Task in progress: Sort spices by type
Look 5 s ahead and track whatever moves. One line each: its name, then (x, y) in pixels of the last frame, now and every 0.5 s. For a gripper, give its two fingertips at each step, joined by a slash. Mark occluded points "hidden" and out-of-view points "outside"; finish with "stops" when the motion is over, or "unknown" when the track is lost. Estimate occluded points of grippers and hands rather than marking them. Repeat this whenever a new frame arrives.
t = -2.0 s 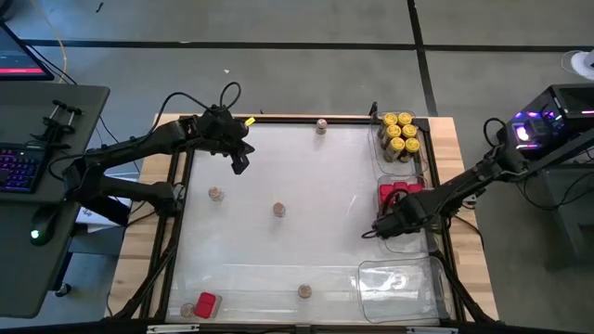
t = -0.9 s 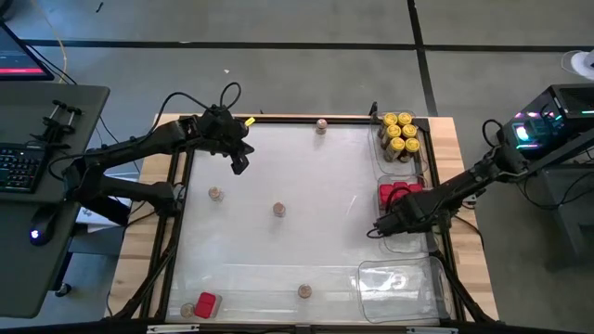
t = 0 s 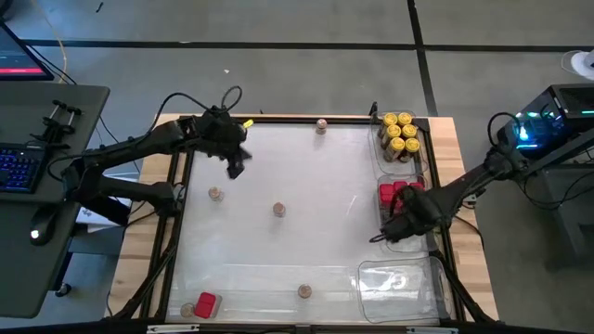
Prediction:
red-lidded spice tin: (207, 305) (207, 305) (207, 305) (208, 305) (220, 294) (248, 264) (267, 245) (267, 244) (275, 244) (306, 242) (306, 242)
robot's left gripper: (252, 157)/(252, 157) (205, 230)/(205, 230) (181, 293)/(181, 293) (202, 305)/(202, 305) (212, 302)/(212, 302) (255, 256)/(255, 256) (298, 233)/(298, 233) (243, 235)/(243, 235) (262, 244)/(262, 244) (308, 236)/(308, 236) (259, 179)/(259, 179)
robot's right gripper: (411, 220)/(411, 220) (359, 190)/(359, 190) (352, 190)/(352, 190) (352, 195)/(352, 195) (352, 196)/(352, 196) (352, 198)/(352, 198) (349, 198)/(350, 198) (346, 196)/(346, 196) (346, 194)/(346, 194) (341, 193)/(341, 193) (283, 228)/(287, 225)

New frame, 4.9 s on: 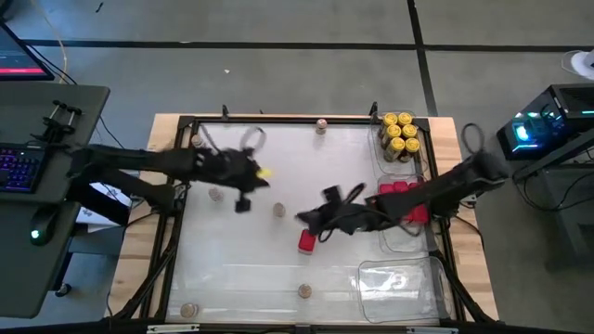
robot's left gripper: (270, 187)/(270, 187) (243, 174)/(243, 174) (243, 177)/(243, 177) (241, 178)/(241, 178) (241, 178)/(241, 178) (241, 178)/(241, 178) (241, 178)/(241, 178) (241, 178)/(241, 178) (243, 172)/(243, 172) stops
robot's right gripper: (296, 215)/(298, 214) (289, 239)/(303, 240) (303, 237)/(318, 242) (294, 231)/(308, 236) (289, 231)/(305, 233) (294, 234)/(316, 238) (297, 233)/(317, 240) (304, 237)/(316, 239) (305, 220)/(319, 220) (367, 209)/(382, 210) (391, 211)/(405, 212)

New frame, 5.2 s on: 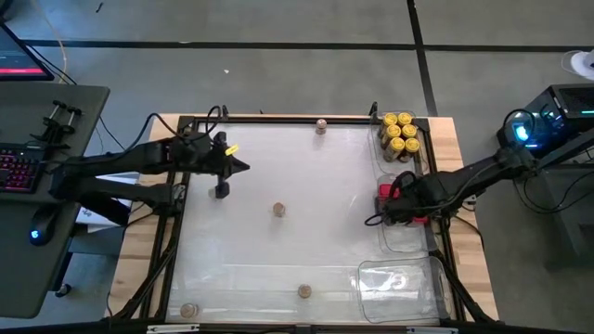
robot's right gripper: (390, 210)/(403, 210) (386, 205)/(400, 205) (388, 209)/(401, 210) (395, 207)/(408, 207) (391, 208)/(404, 207) (392, 217)/(405, 216) (390, 214)/(403, 214) (388, 211)/(406, 212) (386, 206)/(405, 205) (393, 229)/(394, 229) (395, 224)/(395, 224)

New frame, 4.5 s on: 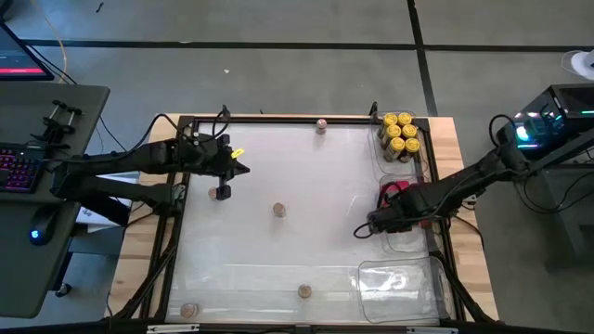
robot's left gripper: (249, 170)/(249, 170) (250, 170)/(250, 170) (247, 170)/(247, 170) (246, 173)/(246, 173) (223, 180)/(223, 180) (218, 175)/(218, 175) (218, 176)/(218, 176) (218, 177)/(218, 177) (218, 177)/(218, 177) (224, 171)/(224, 171) (247, 169)/(247, 169)
robot's right gripper: (393, 229)/(394, 229) (395, 224)/(395, 224) (390, 200)/(391, 200) (306, 186)/(306, 186) (259, 203)/(265, 193) (273, 219)/(274, 203) (276, 216)/(278, 200) (279, 219)/(280, 204) (274, 208)/(277, 199) (314, 243)/(316, 232) (377, 302)/(387, 294)

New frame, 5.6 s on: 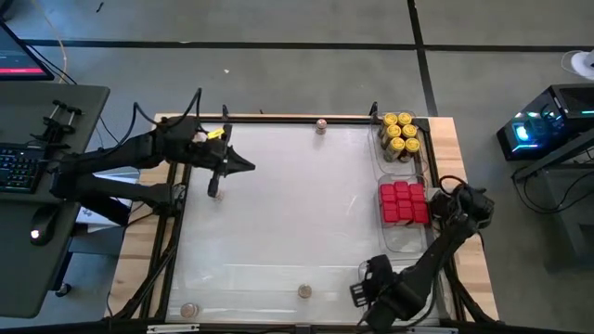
robot's left gripper: (255, 167)/(255, 167) (256, 164)/(256, 164) (256, 164)/(256, 164) (255, 163)/(255, 163) (236, 155)/(236, 155) (230, 154)/(230, 154) (237, 141)/(237, 141) (237, 144)/(237, 144) (237, 147)/(237, 147) (236, 145)/(236, 145) (234, 133)/(234, 133)
robot's right gripper: (370, 286)/(381, 283) (371, 277)/(382, 275) (368, 277)/(382, 274) (378, 282)/(390, 277) (328, 162)/(340, 162) (320, 113)/(330, 116) (316, 116)/(327, 113) (315, 127)/(326, 125) (317, 126)/(325, 124) (303, 139)/(309, 134) (333, 239)/(343, 233)

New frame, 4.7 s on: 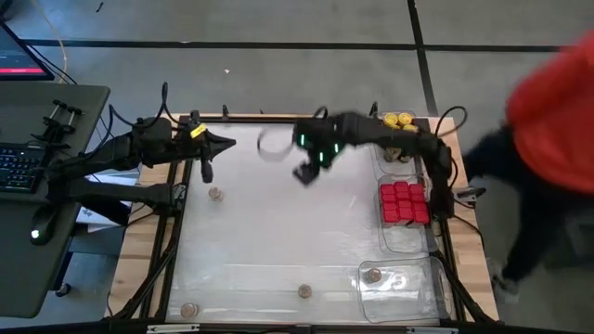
robot's left gripper: (236, 141)/(236, 141) (235, 134)/(235, 134) (237, 130)/(237, 130) (237, 133)/(237, 133) (237, 133)/(237, 133) (237, 133)/(237, 133) (237, 134)/(237, 134) (237, 134)/(237, 134) (237, 134)/(237, 134) (237, 136)/(237, 136) (234, 159)/(234, 159)
robot's right gripper: (306, 177)/(313, 171) (349, 269)/(359, 263) (407, 275)/(419, 273) (392, 270)/(403, 268) (382, 270)/(394, 268) (375, 272)/(386, 268) (376, 272)/(387, 268) (377, 271)/(388, 266) (380, 277)/(395, 269) (383, 299)/(400, 292) (337, 285)/(350, 279)

